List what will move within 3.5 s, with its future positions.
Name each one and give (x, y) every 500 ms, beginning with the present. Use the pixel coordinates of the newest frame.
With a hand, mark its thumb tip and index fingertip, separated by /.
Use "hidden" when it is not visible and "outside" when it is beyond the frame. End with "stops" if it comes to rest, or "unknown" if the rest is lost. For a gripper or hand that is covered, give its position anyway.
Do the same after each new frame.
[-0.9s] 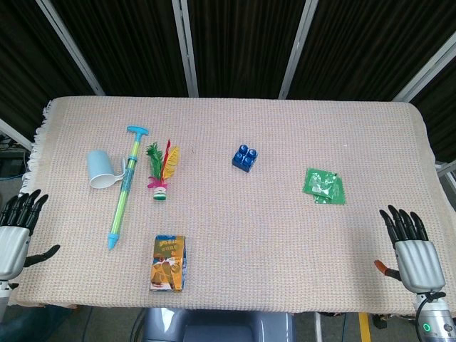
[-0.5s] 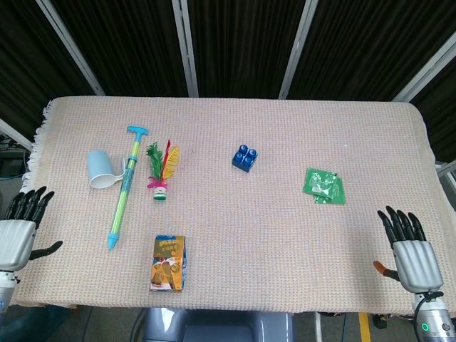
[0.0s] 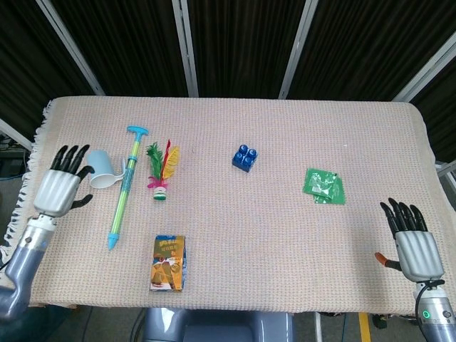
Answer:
colorful feather shuttlecock: (162, 170) (162, 170) (162, 170) (161, 171) (162, 172) (169, 174) (177, 186) (172, 187)
left robot hand: (92, 196)/(93, 171) (123, 182)/(131, 158) (145, 176)/(156, 151) (151, 177)/(163, 152) (154, 174)/(165, 151) (166, 171)/(174, 155) (173, 184)/(182, 167) (159, 195)/(173, 157)

